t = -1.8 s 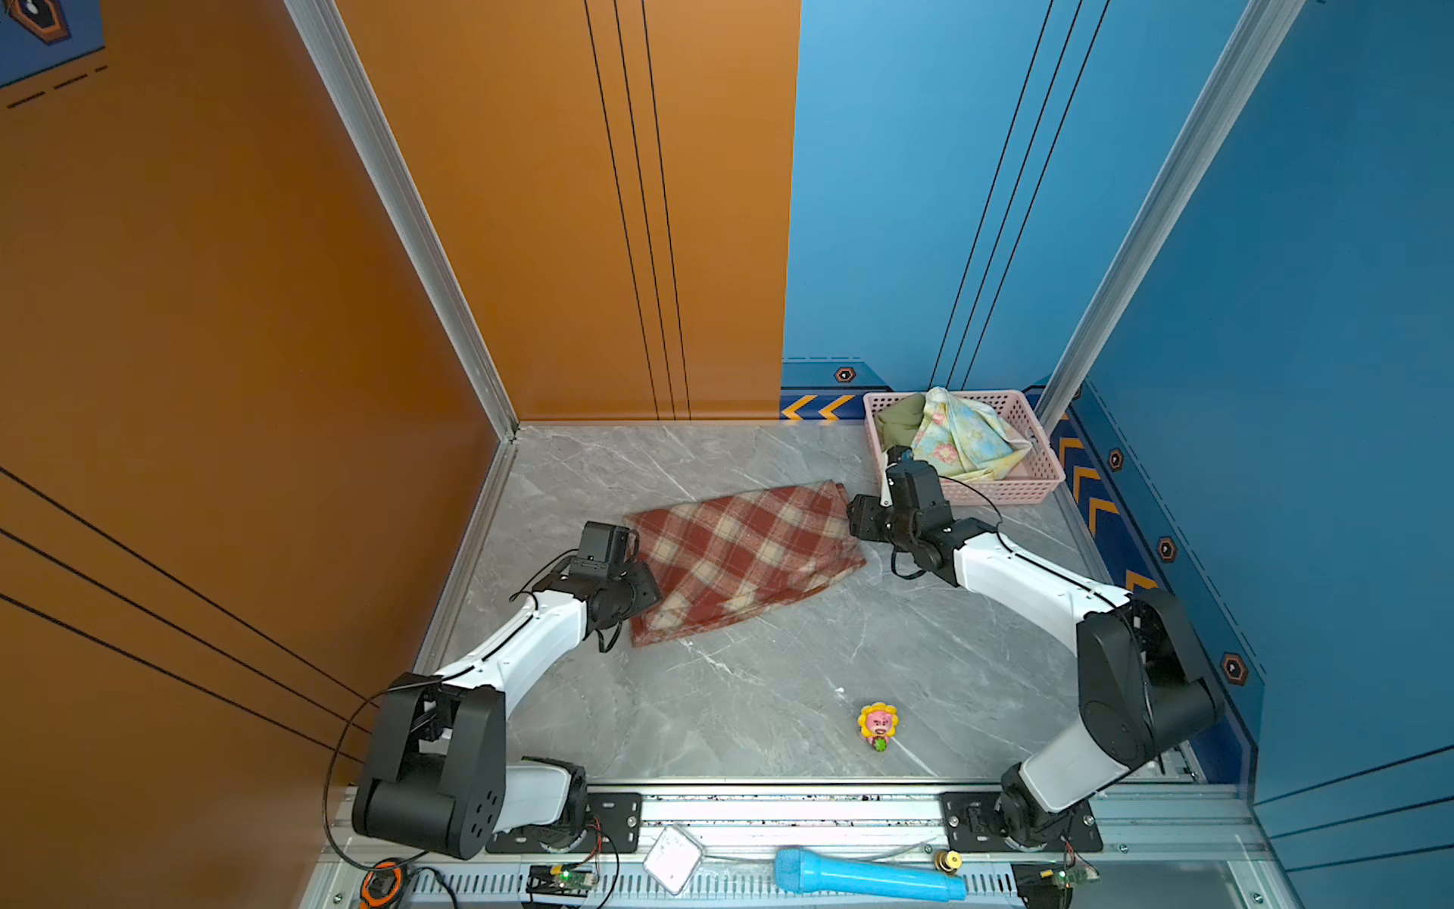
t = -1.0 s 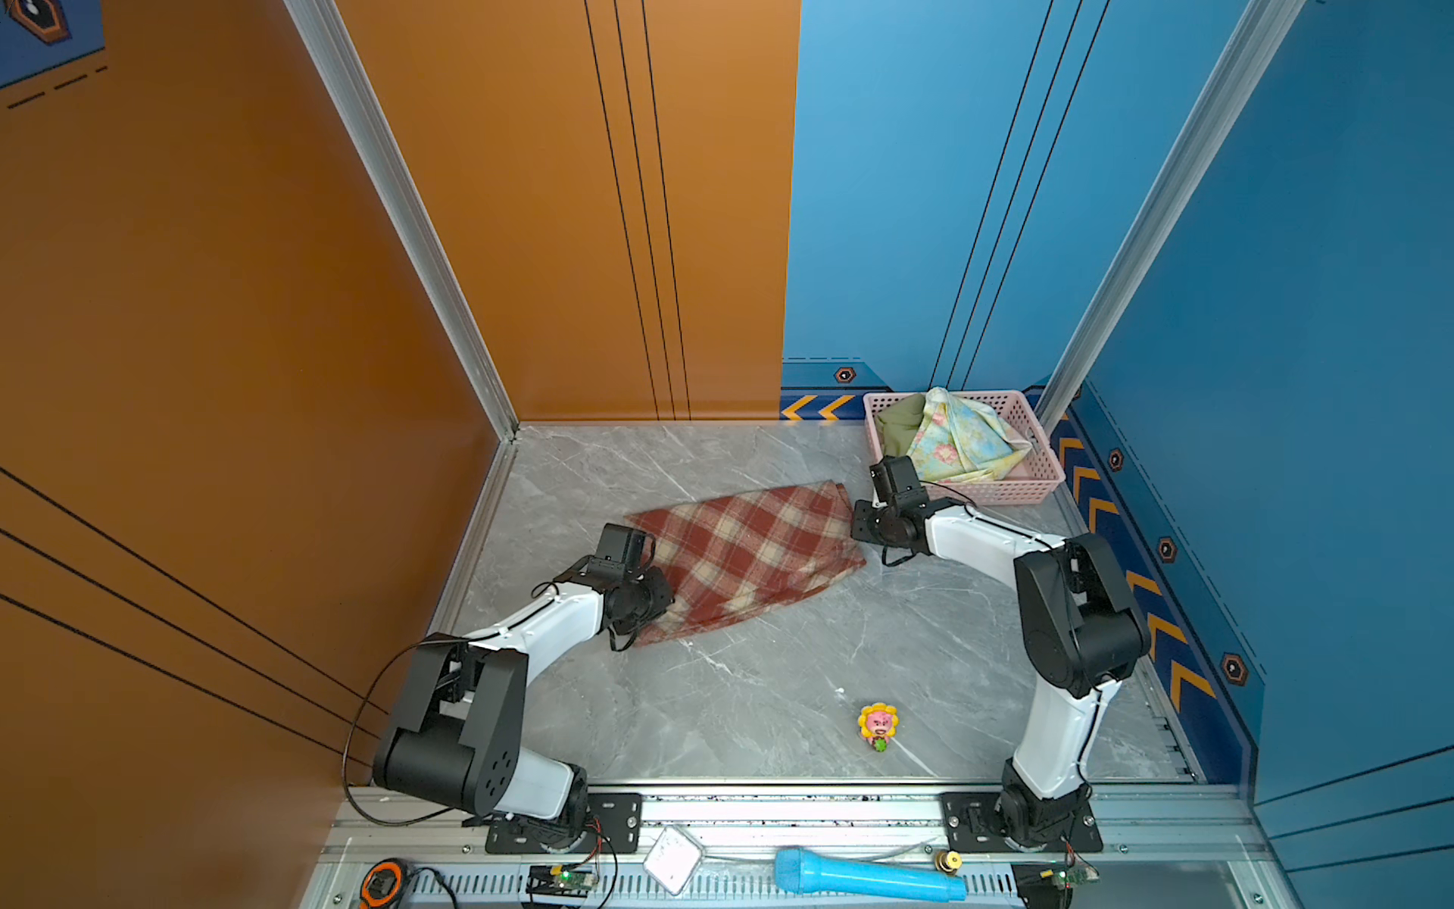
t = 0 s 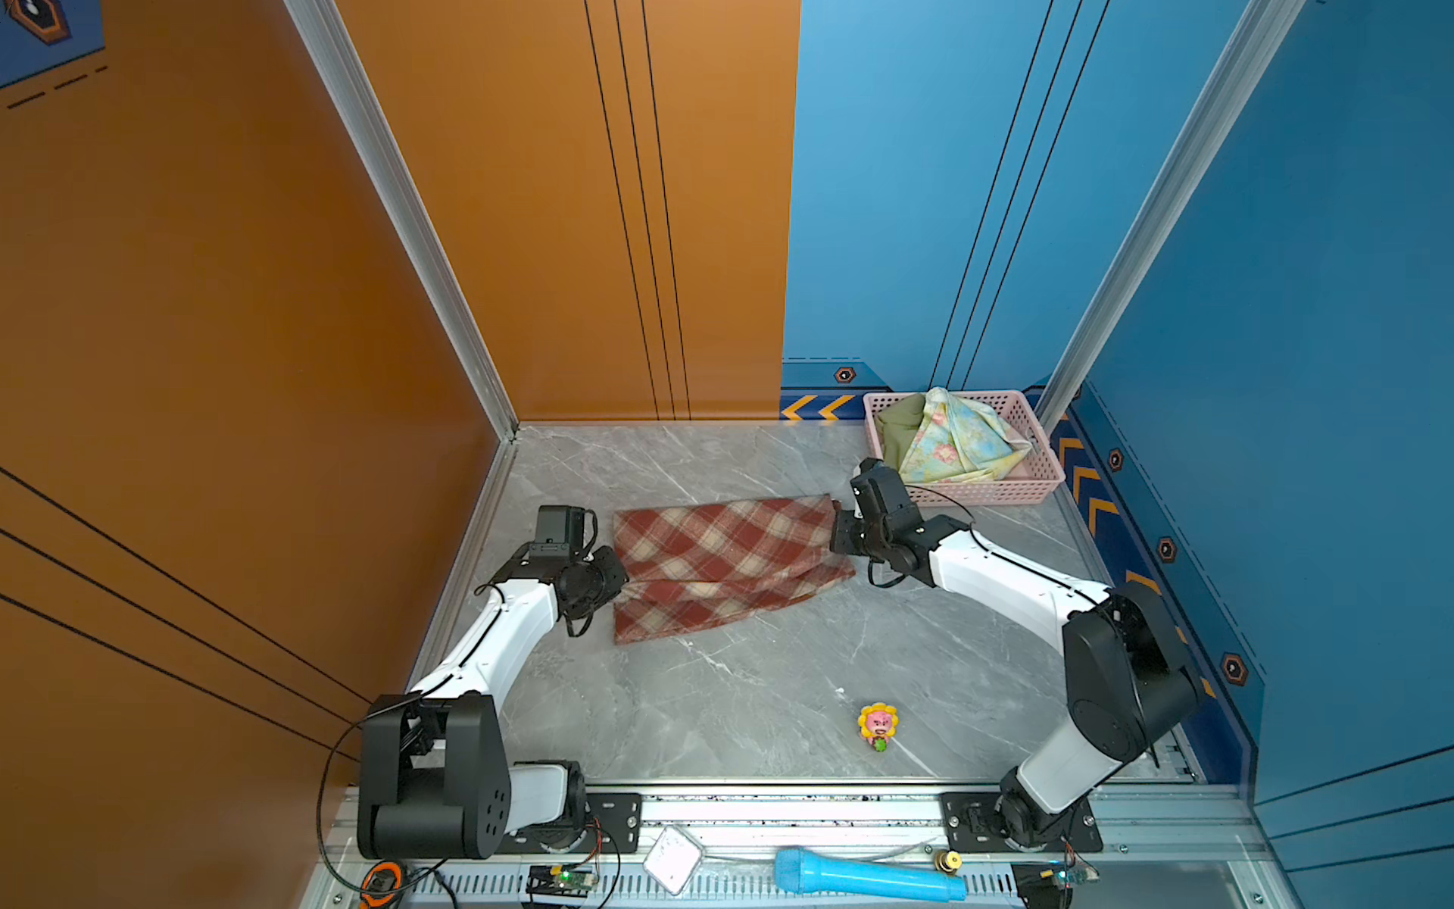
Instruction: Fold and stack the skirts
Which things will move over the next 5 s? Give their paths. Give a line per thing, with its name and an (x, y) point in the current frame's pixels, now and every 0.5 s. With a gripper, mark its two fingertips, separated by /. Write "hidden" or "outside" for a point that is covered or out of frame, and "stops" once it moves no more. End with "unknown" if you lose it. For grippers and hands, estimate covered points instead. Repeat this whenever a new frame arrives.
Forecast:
robot's left gripper: (617, 582)/(619, 580) (602, 612)/(630, 590) (615, 619)/(650, 600) (638, 550)/(682, 535) (683, 570)/(718, 552) (681, 567)/(712, 549) (681, 566)/(711, 548) (678, 567)/(712, 551) (614, 551)/(659, 531) (591, 557)/(641, 539) (600, 575)/(648, 559)
robot's right gripper: (841, 527)/(842, 527) (835, 558)/(867, 562) (830, 552)/(866, 560) (820, 519)/(854, 531) (770, 523)/(795, 541) (799, 537)/(826, 553) (807, 571)/(838, 580) (841, 565)/(873, 578) (840, 582)/(869, 601) (823, 583)/(833, 592) (855, 578)/(857, 578)

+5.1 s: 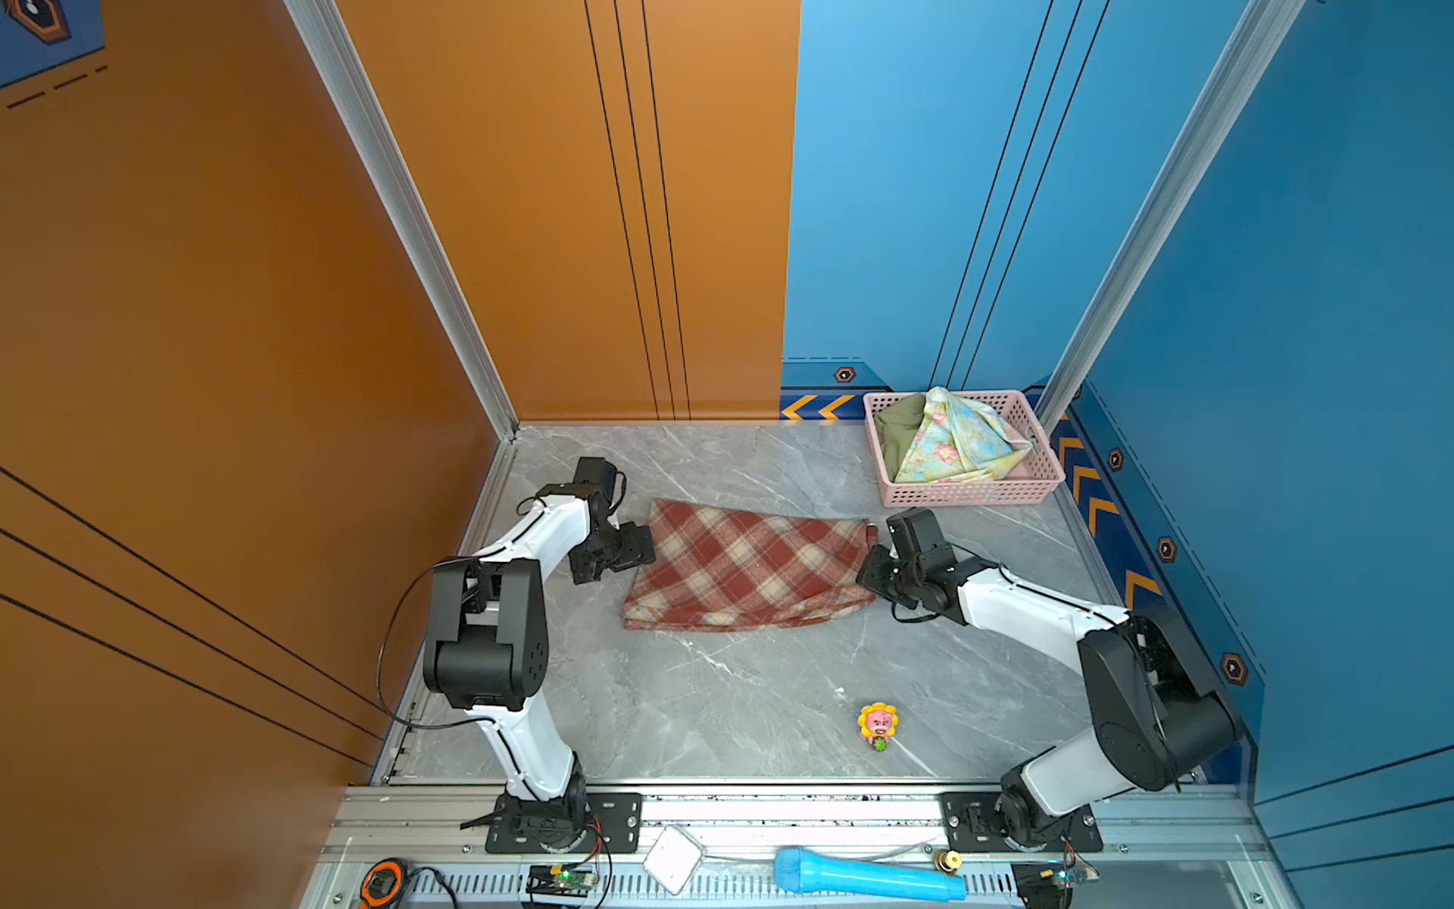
red plaid skirt: (745, 568) (775, 561) stops
robot's left gripper: (603, 576)/(651, 561) (643, 601)/(680, 590) (675, 599)/(693, 592) (684, 595)/(699, 588) (722, 599)/(736, 593) (708, 605)/(722, 595) (716, 592)/(722, 587) stops
robot's right gripper: (861, 575)/(862, 576) (882, 531)/(884, 532) (789, 517)/(791, 517) (757, 482)/(789, 491) (759, 522)/(797, 522) (724, 556)/(761, 547) (733, 570)/(763, 560) (748, 562)/(749, 562) (751, 543)/(752, 543) (731, 556)/(732, 556) (726, 560)/(758, 563)

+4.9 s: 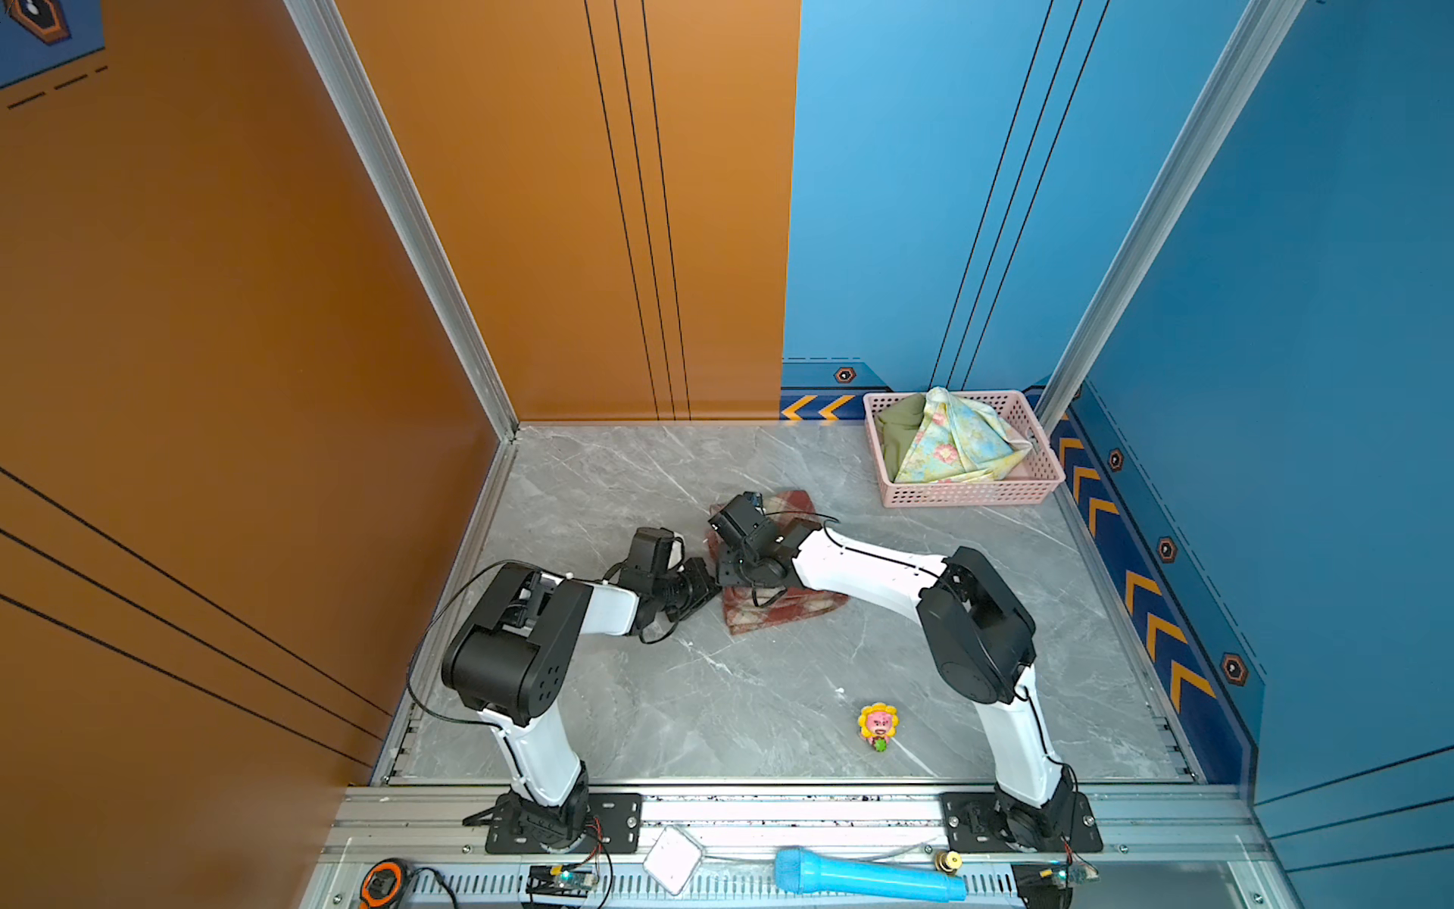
robot's left gripper: (722, 588)/(722, 588) (693, 602)/(704, 594) (743, 533)/(754, 529) (769, 536)/(779, 533) (767, 532)/(777, 528) (795, 485)/(806, 481) (789, 496)/(802, 491) (721, 474)/(751, 460) (691, 578)/(727, 558) (713, 579)/(749, 562) (738, 567)/(749, 563)
robot's right gripper: (720, 567)/(748, 569) (781, 521)/(813, 530) (815, 542)/(838, 549) (789, 575)/(809, 578) (799, 587)/(819, 590) (814, 567)/(832, 572) (809, 590)/(826, 594) (803, 548)/(831, 553) (808, 554)/(845, 560) (801, 561)/(837, 566) (799, 568)/(833, 572)

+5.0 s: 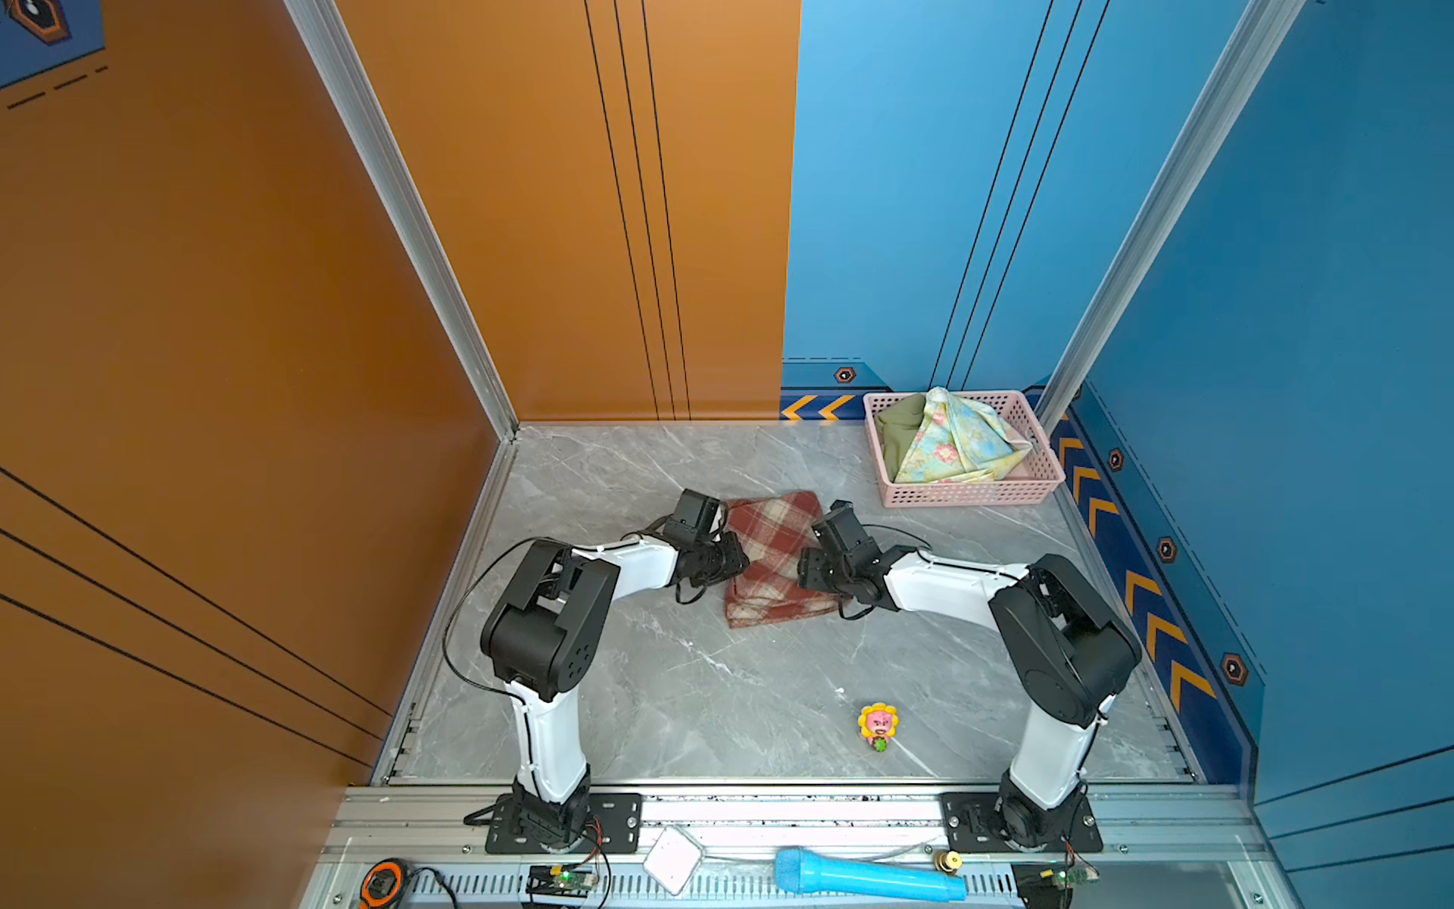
red plaid skirt: (777, 559) (729, 525) (679, 505) (629, 486) (579, 466) stops
pastel floral skirt: (961, 441) (961, 441) (961, 441) (961, 441) (961, 441) (959, 441) (956, 441) (963, 428) (892, 415) (741, 432) (775, 552)
robot's left gripper: (738, 567)/(749, 563) (691, 535)/(695, 532) (581, 517)/(583, 512) (567, 503)/(568, 497) (568, 509)/(576, 464) (578, 523)/(607, 480) (640, 517)/(692, 504) (636, 518)/(691, 520) (613, 510)/(670, 510) (556, 514)/(614, 498) (543, 515)/(600, 495)
robot's right gripper: (799, 568)/(833, 572) (816, 536)/(854, 543) (817, 538)/(856, 544) (836, 526)/(877, 533) (921, 474)/(965, 490) (959, 435)/(1005, 445) (961, 451)/(986, 454) (1000, 397)/(1001, 397) (973, 308)/(974, 309) (844, 292)/(845, 292) (834, 480)/(869, 472)

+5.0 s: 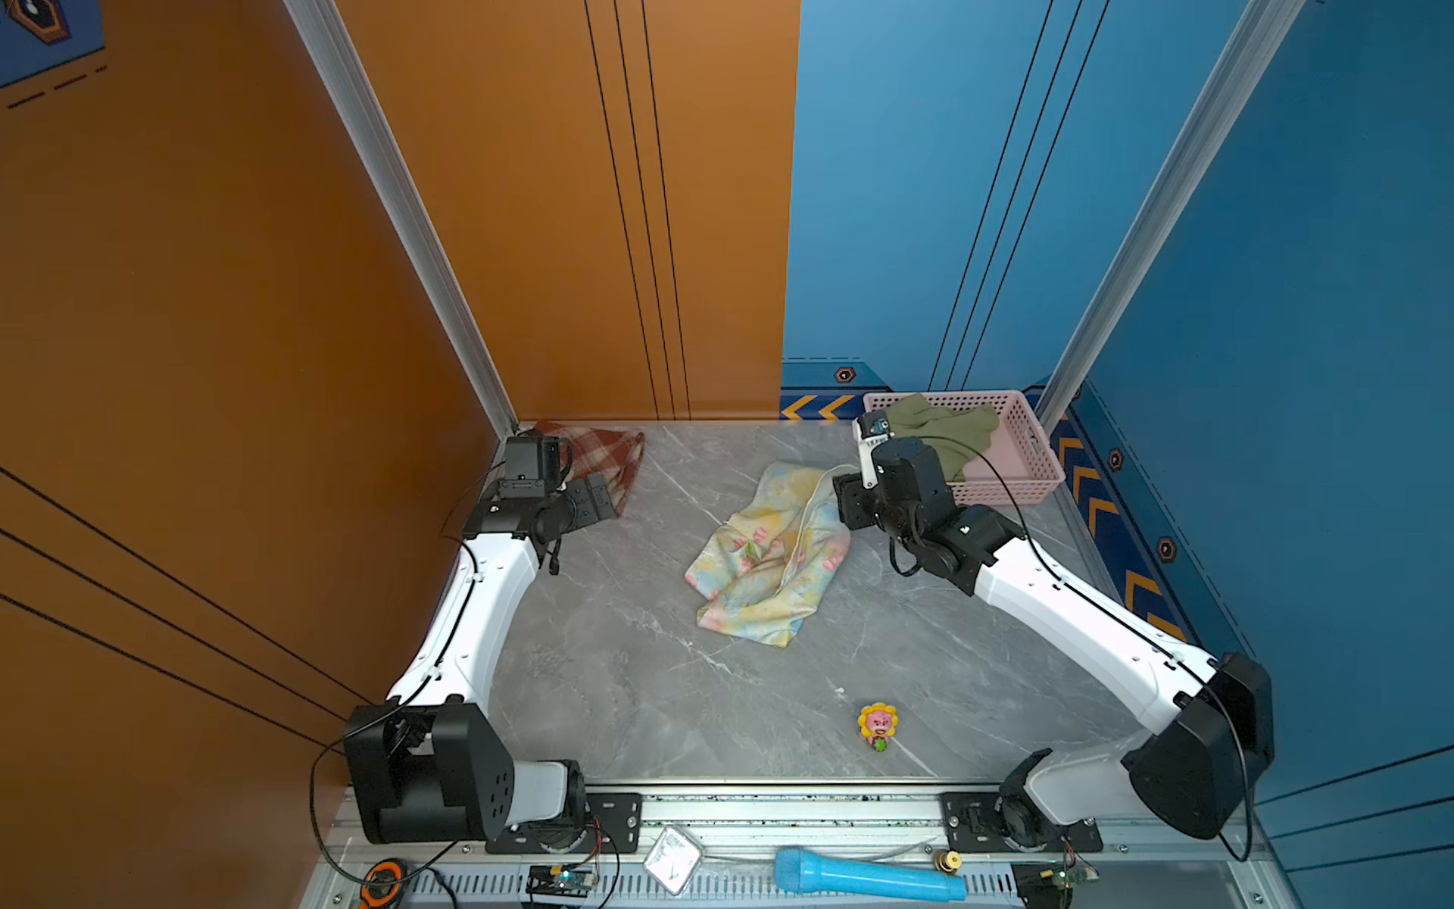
pastel floral skirt: (775, 552) (813, 566) (813, 566) (816, 566) (775, 557) (741, 557) (720, 557) (706, 527) (732, 541) (749, 573) (757, 586)
robot's left gripper: (543, 515)/(600, 495) (558, 518)/(613, 499) (647, 554)/(699, 551) (683, 584)/(713, 582) (659, 526)/(660, 525) (641, 516)/(642, 515) (643, 523)/(643, 523) (621, 462)/(622, 461) (628, 549)/(629, 548) (656, 615)/(657, 614) (657, 614)/(658, 613)
robot's right gripper: (834, 480)/(869, 472) (825, 481)/(869, 471) (801, 496)/(841, 488) (802, 492)/(841, 485) (805, 501)/(843, 495) (768, 469)/(802, 466) (751, 494)/(775, 493) (759, 457)/(760, 457) (785, 528)/(824, 516) (763, 513)/(802, 501) (728, 547)/(761, 537)

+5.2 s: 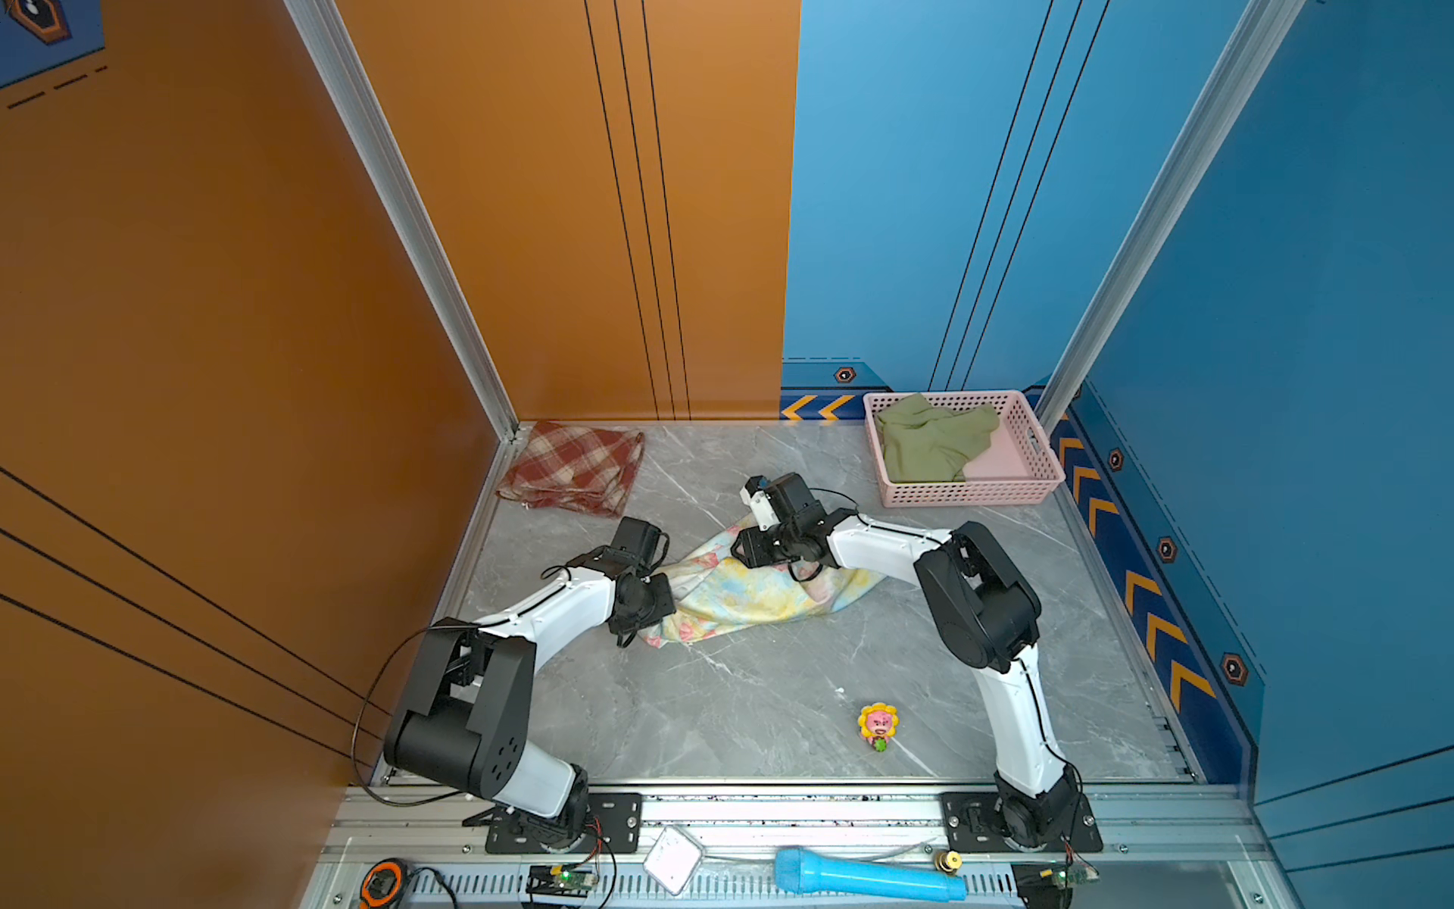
pastel floral skirt: (757, 586) (753, 556) (750, 526) (736, 544) (736, 574) (736, 586) stops
robot's left gripper: (656, 613)/(657, 613) (656, 603)/(657, 603) (630, 515)/(631, 515) (558, 497)/(560, 497) (598, 527)/(642, 512) (596, 566)/(642, 550) (610, 567)/(656, 553) (621, 560)/(667, 547) stops
robot's right gripper: (732, 552)/(752, 546) (735, 517)/(736, 517) (776, 447)/(776, 447) (842, 401)/(843, 401) (773, 468)/(814, 472) (753, 541)/(793, 530) (778, 533)/(808, 527) (791, 542)/(811, 538) stops

